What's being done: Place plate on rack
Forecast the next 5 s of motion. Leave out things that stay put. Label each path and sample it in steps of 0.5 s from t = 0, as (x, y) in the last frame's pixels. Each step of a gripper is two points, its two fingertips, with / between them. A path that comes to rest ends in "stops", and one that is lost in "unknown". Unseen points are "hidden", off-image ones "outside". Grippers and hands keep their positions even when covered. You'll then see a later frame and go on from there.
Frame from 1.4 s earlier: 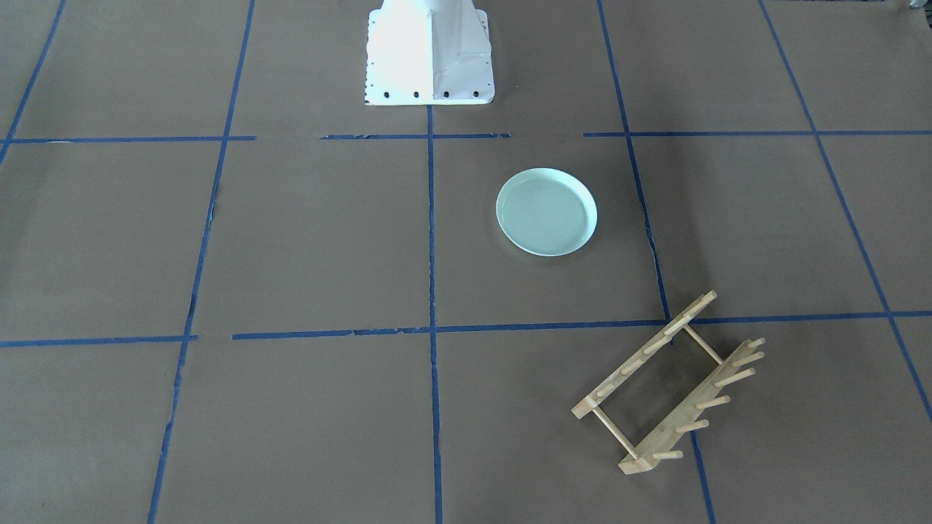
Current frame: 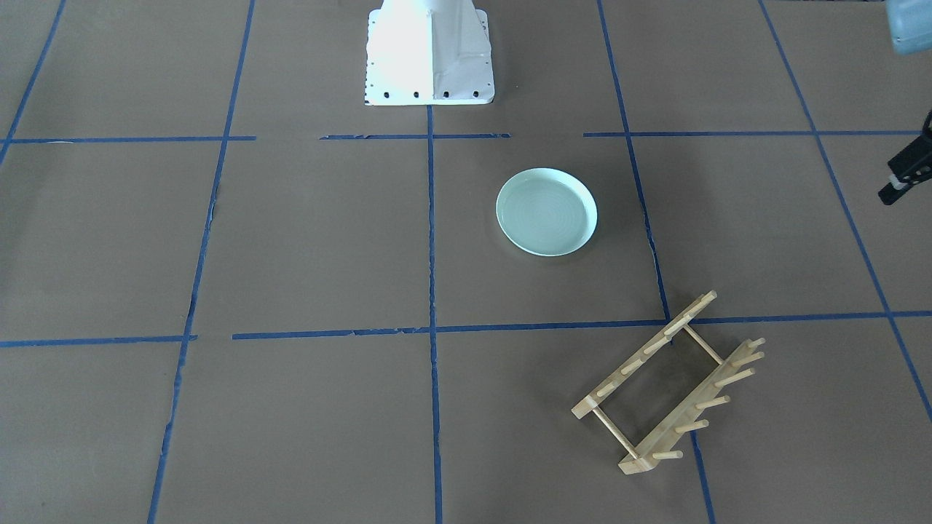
light green plate: (546, 213) (546, 213) (546, 213) (546, 213) (546, 213) (546, 213) (546, 212) (545, 211) (545, 210) (555, 202) (588, 188)
robot's left gripper: (908, 201)/(849, 196) (732, 191)/(670, 190) (584, 172)/(529, 180) (520, 189)/(471, 200) (522, 209)/(477, 220) (518, 213)/(476, 221) (517, 217)/(481, 223) (515, 218)/(483, 223) (500, 221)/(497, 221) (503, 198)/(501, 198) (546, 178)/(545, 178)

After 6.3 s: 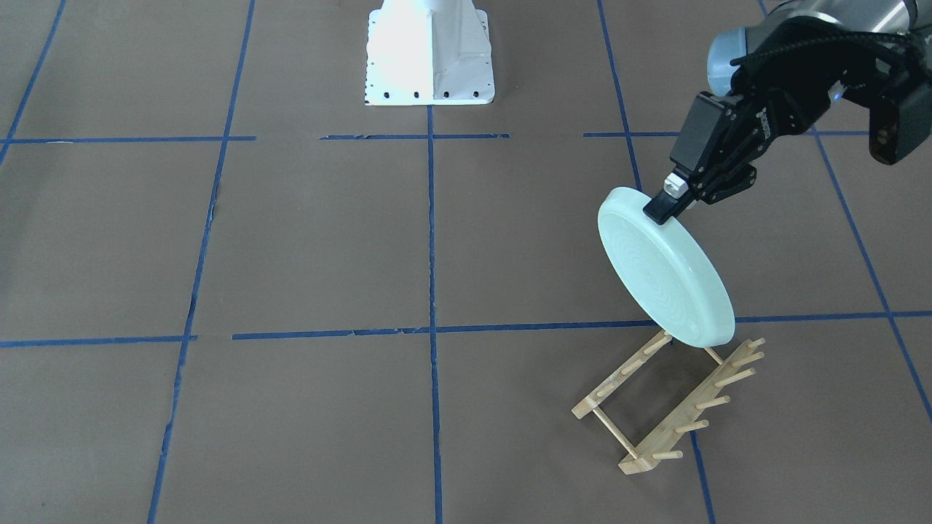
light green plate: (667, 268) (699, 319) (726, 367) (709, 383) (699, 387) (689, 392) (679, 396) (677, 399) (674, 402) (660, 408) (659, 408)
robot's left gripper: (652, 221)/(651, 220) (710, 287)/(710, 286) (739, 324)/(739, 323) (716, 350)/(716, 349) (710, 364)/(710, 364) (699, 370)/(699, 370) (683, 371)/(683, 370) (681, 375)/(681, 375) (685, 381)/(684, 378) (696, 378)/(695, 366) (700, 380)/(697, 367)

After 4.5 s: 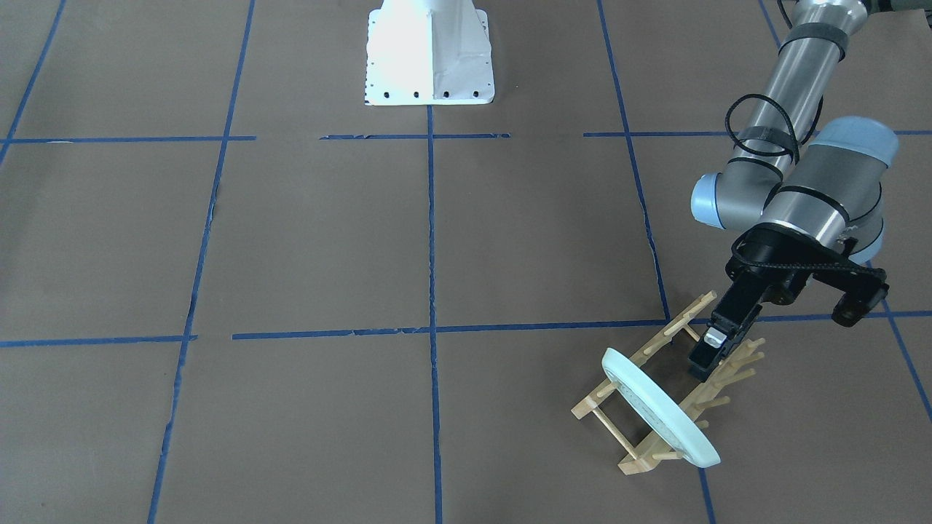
robot's left gripper: (696, 378)/(695, 366) (700, 380)/(697, 367) (743, 376)/(715, 357) (863, 314)/(813, 294) outside/(911, 262) outside outside outside outside outside outside

